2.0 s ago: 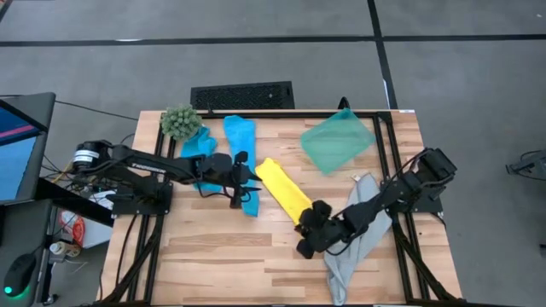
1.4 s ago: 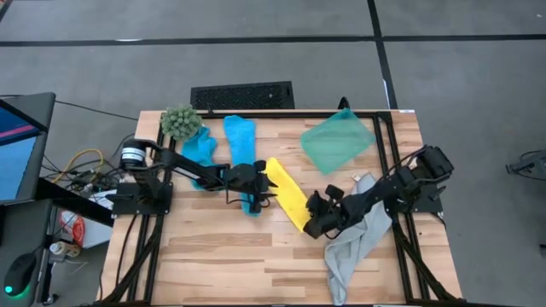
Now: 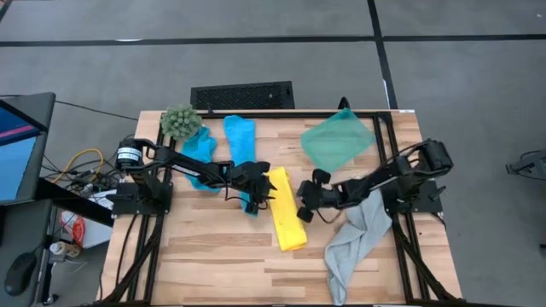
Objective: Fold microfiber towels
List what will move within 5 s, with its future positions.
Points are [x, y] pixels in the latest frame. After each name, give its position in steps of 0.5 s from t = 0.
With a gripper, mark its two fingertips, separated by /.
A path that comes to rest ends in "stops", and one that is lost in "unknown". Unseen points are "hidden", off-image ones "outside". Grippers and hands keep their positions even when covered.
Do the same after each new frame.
yellow microfiber towel: [287, 209] [286, 209] [284, 210] [285, 211] [285, 212] [285, 211] [284, 209] [283, 207] [282, 204] stops
robot's left gripper: [277, 192]/[275, 199] [277, 199]/[275, 207] [278, 213]/[275, 220] [277, 220]/[275, 226] [281, 220]/[278, 226] [280, 222]/[278, 227] [282, 225]/[279, 230] [280, 227]/[278, 232] [280, 226]/[278, 232] [279, 225]/[277, 231] [272, 222]/[270, 227]
robot's right gripper: [296, 195]/[297, 192] [299, 220]/[300, 216] [297, 222]/[298, 218] [296, 230]/[297, 227] [301, 255]/[300, 247] [296, 252]/[294, 239] [296, 251]/[296, 242] [295, 243]/[294, 242] [289, 214]/[290, 212] [286, 209]/[286, 207] [285, 209]/[285, 208]

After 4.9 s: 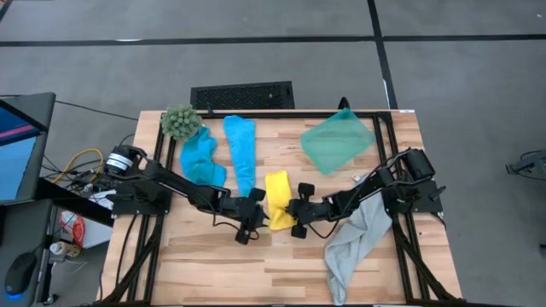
yellow microfiber towel: [280, 200] [280, 200] [280, 200] [278, 204] [278, 201] [275, 197] [273, 192] [271, 187] stops
robot's left gripper: [270, 220]/[268, 226] [281, 219]/[279, 224] [281, 211]/[280, 217] [279, 192]/[278, 197] [279, 205]/[278, 210] [276, 205]/[275, 211] [260, 201]/[259, 206] [255, 197]/[254, 203] [255, 196]/[254, 202] [255, 196]/[254, 201] [260, 182]/[260, 188]
robot's right gripper: [285, 209]/[285, 208] [285, 210]/[285, 208] [284, 210]/[285, 209] [281, 215]/[281, 214] [282, 204]/[282, 202] [282, 190]/[282, 189] [278, 181]/[278, 180] [274, 171]/[274, 170] [268, 171]/[268, 169] [268, 172]/[268, 169] [264, 167]/[265, 159]

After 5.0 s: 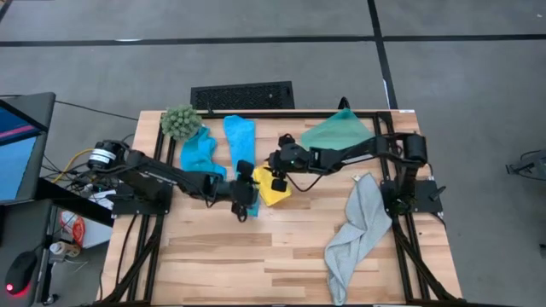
yellow microfiber towel: [271, 185] [272, 184] [273, 185] [276, 185] [275, 185] [275, 185] [289, 155] [321, 132] [326, 144] [329, 145] [332, 145]
robot's left gripper: [260, 182]/[260, 188] [268, 175]/[267, 180] [267, 185]/[266, 191] [268, 185]/[267, 190] [265, 180]/[264, 185] [250, 170]/[251, 176] [245, 173]/[245, 179] [244, 175]/[245, 180] [243, 175]/[244, 181] [244, 180]/[244, 186] [240, 199]/[240, 205]
robot's right gripper: [264, 167]/[265, 159] [278, 178]/[279, 171] [274, 179]/[279, 170] [276, 180]/[281, 170] [277, 184]/[279, 180] [278, 183]/[278, 182] [292, 145]/[292, 144] [326, 124]/[326, 123] [326, 139]/[327, 138] [329, 136]/[335, 132] [320, 136]/[325, 130]

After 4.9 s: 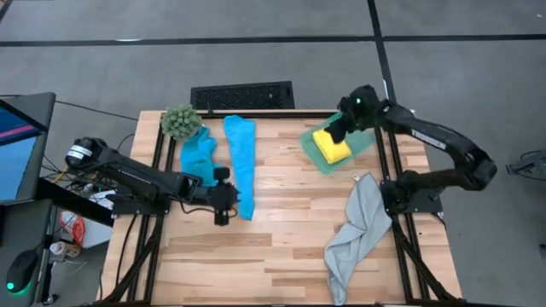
blue microfiber towel: [242, 163] [242, 163] [242, 163] [243, 163] [243, 166] [244, 150] [243, 144] [243, 139] [242, 137] [247, 135] [249, 137]
robot's left gripper: [241, 195]/[241, 201] [245, 212]/[243, 220] [251, 208]/[250, 216] [257, 193]/[257, 194] [248, 159]/[248, 159] [246, 123]/[246, 123] [241, 106]/[241, 106] [240, 101]/[240, 101] [240, 101]/[240, 101] [245, 99]/[245, 99] [251, 103]/[251, 103]
robot's right gripper: [324, 130]/[330, 125] [310, 155]/[315, 146] [309, 158]/[314, 149] [292, 179]/[294, 168] [266, 184]/[268, 173] [256, 175]/[261, 164] [256, 168]/[263, 158] [250, 175]/[257, 165] [249, 173]/[256, 163] [249, 172]/[256, 162] [251, 167]/[259, 157]

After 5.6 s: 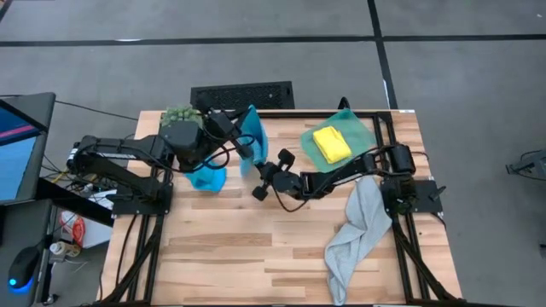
blue microfiber towel: [253, 141] [260, 153] [267, 166] [271, 164] [274, 170] [280, 211] [283, 210] [284, 209] [286, 207] stops
robot's left gripper: [250, 106]/[250, 106] [244, 127]/[244, 127] [227, 135]/[227, 135] [222, 115]/[222, 115] [225, 165]/[225, 165] [230, 217]/[230, 217] [240, 199]/[240, 199] [244, 189]/[244, 189] [248, 182]/[248, 183] [248, 169]/[250, 178] [253, 200]/[253, 206]
robot's right gripper: [255, 164]/[255, 163] [291, 187]/[291, 187] [320, 164]/[320, 164] [324, 131]/[324, 131] [319, 184]/[319, 184] [316, 239]/[317, 239] [326, 214]/[326, 214] [333, 206]/[333, 205] [335, 203]/[336, 202] [335, 204]/[338, 201] [322, 221]/[326, 213]

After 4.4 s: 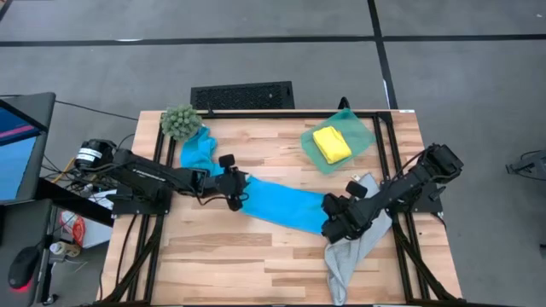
robot's left gripper: [249, 173]/[250, 181] [254, 198]/[254, 205] [249, 209]/[249, 212] [248, 209]/[249, 212] [247, 208]/[248, 213] [247, 207]/[248, 213] [247, 210]/[247, 216] [241, 196]/[242, 202] [244, 175]/[245, 180] [244, 175]/[245, 181] [249, 177]/[250, 183]
robot's right gripper: [335, 204]/[337, 202] [327, 216]/[332, 208] [328, 230]/[331, 224] [344, 204]/[349, 197] [340, 206]/[346, 198] [338, 209]/[341, 204] [333, 204]/[333, 203] [330, 191]/[331, 191] [328, 196]/[328, 196] stops

